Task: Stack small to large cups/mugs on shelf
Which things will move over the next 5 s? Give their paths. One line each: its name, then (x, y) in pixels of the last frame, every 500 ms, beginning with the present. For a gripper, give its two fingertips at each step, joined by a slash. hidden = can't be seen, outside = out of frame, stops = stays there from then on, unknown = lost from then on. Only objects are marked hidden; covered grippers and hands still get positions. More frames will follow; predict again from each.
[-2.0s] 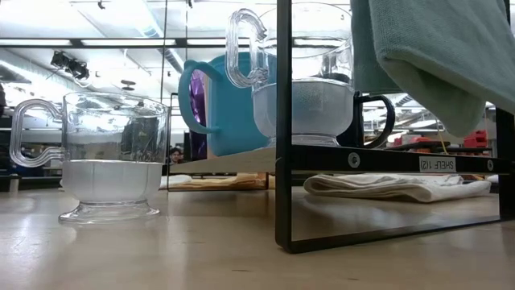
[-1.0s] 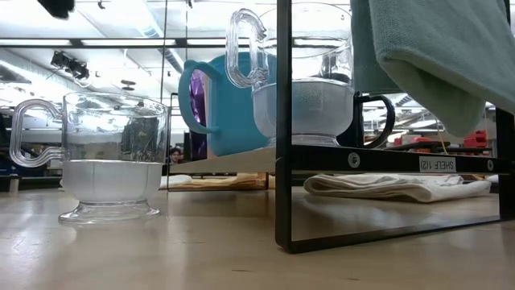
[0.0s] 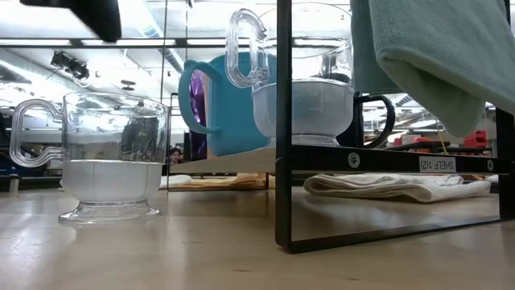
clear plastic mug: (106, 154) (106, 154) (106, 154) (106, 154) (107, 153) (108, 153) (96, 152) (91, 152) (88, 123) (91, 88) (125, 48)
robot's left gripper: (111, 40)/(115, 36) (136, 78)/(145, 72) (103, 90)/(115, 77) (102, 111)/(111, 101) (103, 129)/(108, 123) (104, 128)/(107, 126) (107, 127)/(108, 127) (106, 126)/(106, 126) (104, 103)/(104, 102) (103, 77)/(104, 75) (118, 52)/(118, 51)

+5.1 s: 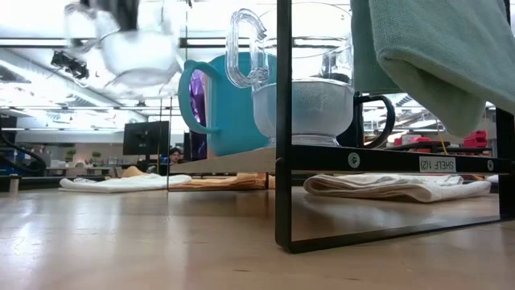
robot's left gripper: (129, 40)/(129, 40) outside outside outside outside stops

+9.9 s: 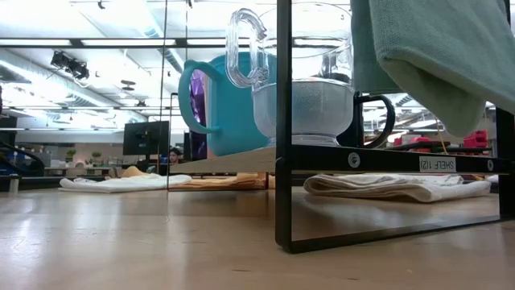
robot's right gripper: outside outside outside outside outside outside outside outside/(377, 22) (431, 1)/(387, 39) (440, 25)/(393, 57) (442, 52)/(394, 81)

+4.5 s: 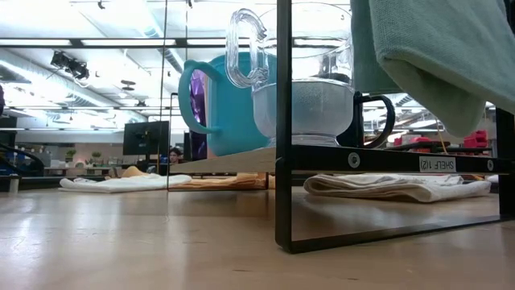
clear plastic mug: hidden hidden (386, 74) (384, 79) (385, 89) (389, 100) (395, 105) (403, 105) (412, 103) (420, 101) (429, 96)
clear plastic mug: (297, 74) (297, 74) (297, 74) (297, 74) (297, 74) (297, 74) (292, 72) (289, 70) (289, 68) (287, 66) (282, 62)
blue plastic mug: (237, 104) (237, 104) (237, 104) (237, 104) (237, 104) (237, 104) (234, 103) (233, 102) (233, 101) (232, 99) (229, 97)
black mug: (347, 117) (347, 117) (347, 117) (347, 117) (345, 117) (336, 116) (329, 114) (327, 113) stops
green towel: (435, 55) (435, 55) (435, 55) (435, 55) (435, 55) (437, 55) (435, 54) (435, 52) (437, 51) (439, 49) (441, 45)
robot's right gripper: (440, 25)/(393, 57) (442, 52)/(394, 81) (442, 51)/(392, 83) (436, 57)/(384, 87) (437, 69)/(384, 98) (427, 85)/(375, 112) (439, 93)/(381, 122) (451, 91)/(386, 123) (464, 98)/(390, 134) (472, 91)/(393, 128) (486, 100)/(393, 140)

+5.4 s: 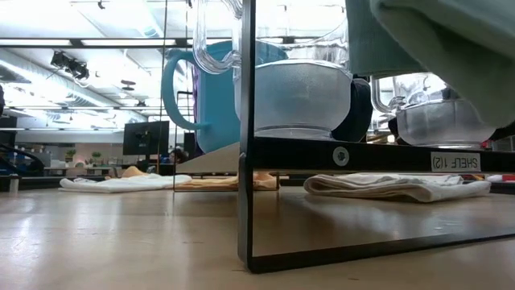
clear plastic mug: (434, 93) (439, 94) (444, 94) (444, 94) (443, 94) (443, 94) (443, 94) (443, 94) (443, 94) (443, 94) (433, 93)
robot's right gripper: (501, 95)/(399, 140) (505, 108)/(401, 149) outside/(411, 148) outside/(413, 150) outside/(421, 170) outside/(439, 185) (507, 127)/(461, 146) (489, 73)/(487, 74) (492, 66)/(491, 67) (488, 82)/(488, 83) (476, 70)/(476, 70)

